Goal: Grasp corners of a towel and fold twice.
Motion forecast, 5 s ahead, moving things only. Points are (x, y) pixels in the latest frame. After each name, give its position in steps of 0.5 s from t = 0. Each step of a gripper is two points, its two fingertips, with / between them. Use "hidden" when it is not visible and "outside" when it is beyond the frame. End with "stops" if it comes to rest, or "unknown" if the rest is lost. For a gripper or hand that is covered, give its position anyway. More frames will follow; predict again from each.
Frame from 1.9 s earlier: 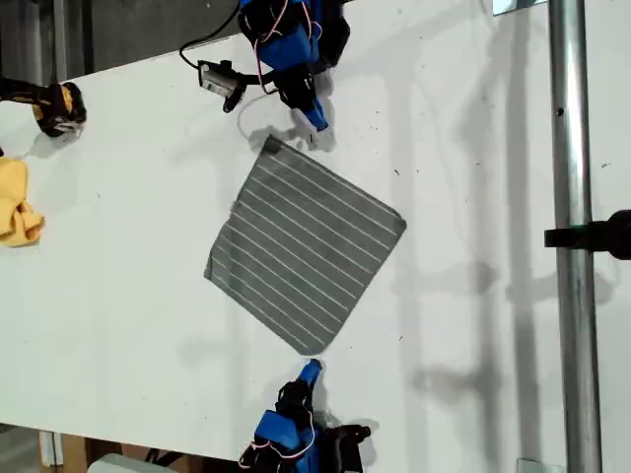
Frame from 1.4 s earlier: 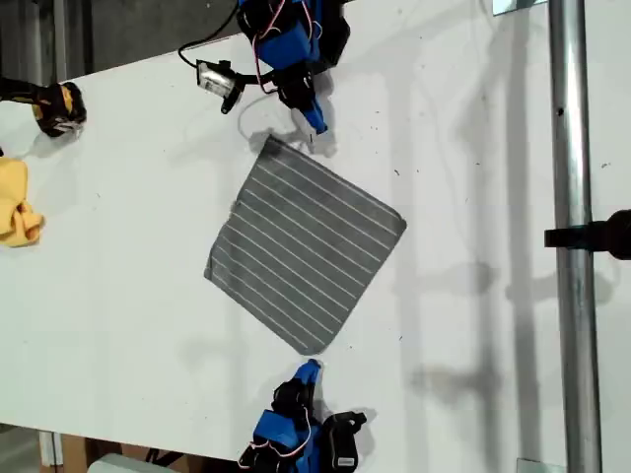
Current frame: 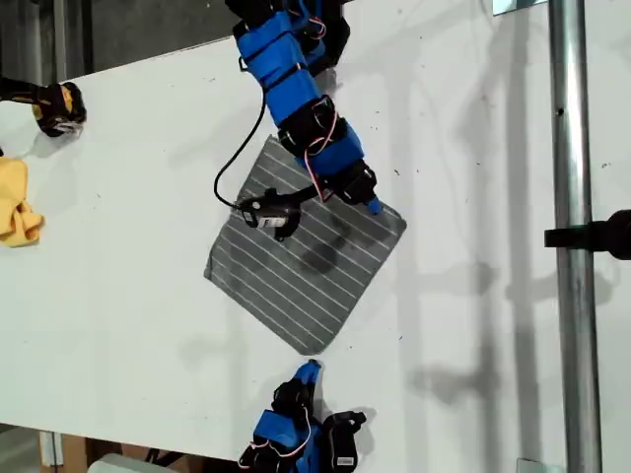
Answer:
robot's left gripper: (314, 358)/(315, 359) (314, 358)/(315, 359) (314, 358)/(315, 359) (314, 358)/(315, 359) (314, 358)/(315, 359) (314, 358)/(315, 359) (314, 357)/(314, 357) (298, 359)/(298, 359) (285, 355)/(285, 355) (301, 346)/(300, 347) (305, 348)/(288, 364)
robot's right gripper: (371, 206)/(371, 206) (395, 213)/(402, 219) (391, 216)/(412, 233) (378, 213)/(397, 231) (376, 208)/(393, 226) (375, 207)/(387, 220) (372, 200)/(372, 200) (374, 204)/(374, 205) stops

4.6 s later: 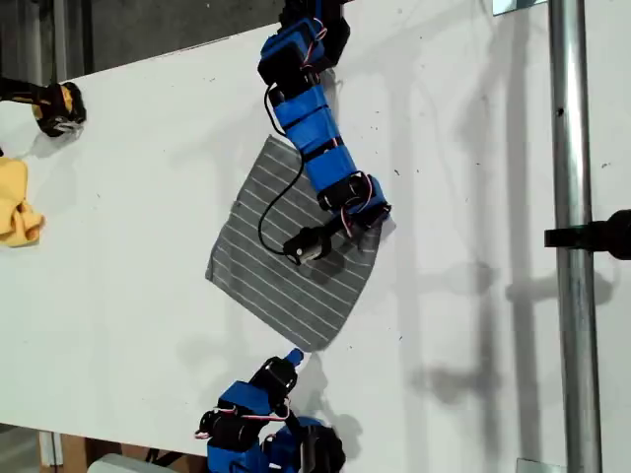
robot's left gripper: (302, 348)/(298, 352) (306, 346)/(290, 362) (310, 342)/(296, 359) (307, 340)/(302, 346) (304, 330)/(304, 330) (299, 333)/(299, 334) (296, 345)/(281, 365) (308, 352)/(291, 375) (309, 347)/(301, 360) (307, 341)/(307, 342) (308, 340)/(307, 341)

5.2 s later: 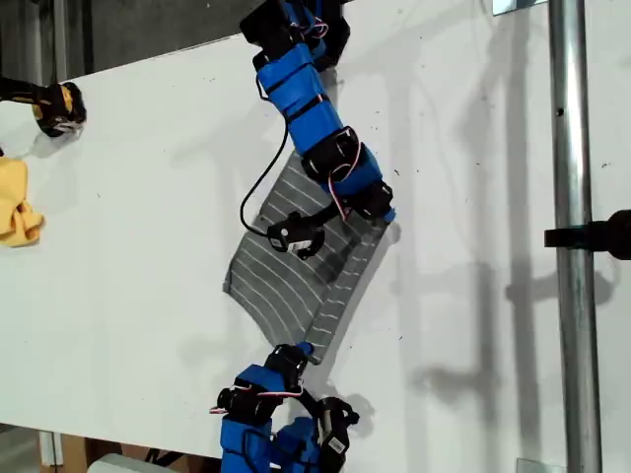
grey striped towel: (307, 255) (299, 252) (291, 239) (266, 234) (263, 233) (267, 234) (269, 234) (272, 234) (274, 235) stops
robot's left gripper: (310, 349)/(309, 350) (289, 334)/(288, 335) (257, 304)/(256, 305) (212, 278)/(212, 279) (211, 278)/(211, 279) (235, 285)/(234, 286) (253, 293)/(253, 294) (252, 309)/(242, 327) (228, 326)/(219, 354) (270, 353)/(269, 355) (294, 349)/(294, 350)
robot's right gripper: (386, 212)/(386, 212) (353, 201)/(353, 202) (308, 180)/(308, 180) (263, 163)/(263, 163) (261, 157)/(261, 158) (296, 161)/(296, 161) (312, 163)/(312, 163) (307, 158)/(315, 174) (277, 126)/(278, 156) (313, 97)/(311, 125) (331, 105)/(326, 135)

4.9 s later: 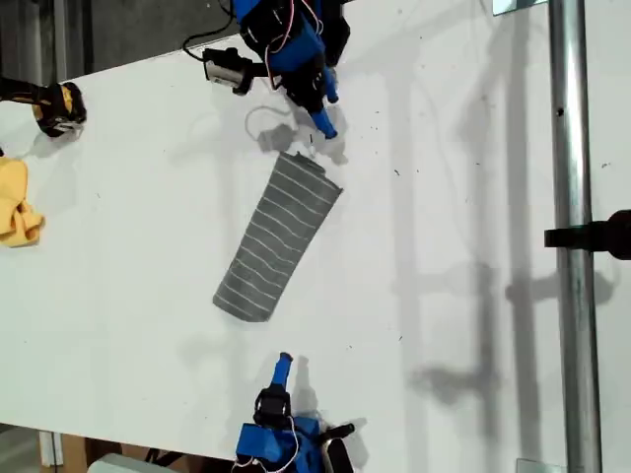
grey striped towel: (277, 236) (277, 236) (277, 236) (279, 231) (290, 205) (301, 180) (297, 194) (293, 208) (284, 219) (278, 226) (277, 229)
robot's left gripper: (290, 351)/(290, 352) (299, 348)/(299, 349) (300, 349)/(300, 350) (302, 350)/(302, 351) (302, 350)/(302, 351) (303, 351)/(303, 351) (303, 351)/(303, 351) (304, 351)/(304, 351) (304, 351)/(304, 351) (305, 351)/(305, 351) (309, 349)/(309, 350)
robot's right gripper: (332, 100)/(328, 127) (311, 133)/(303, 165) (312, 162)/(306, 191) (298, 163)/(296, 180) (292, 151)/(292, 152) (309, 105)/(309, 106) (296, 146)/(296, 147) (281, 200)/(281, 201) (279, 228)/(279, 231) (243, 235)/(242, 262) (262, 166)/(262, 169)

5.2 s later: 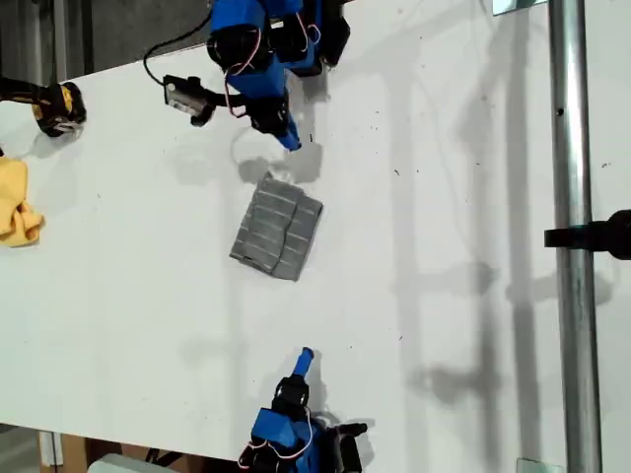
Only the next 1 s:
robot's left gripper: (311, 348)/(311, 349) (315, 356)/(315, 357) (318, 359)/(317, 360)
robot's right gripper: (296, 135)/(296, 136) (316, 118)/(315, 123) (305, 118)/(304, 125)

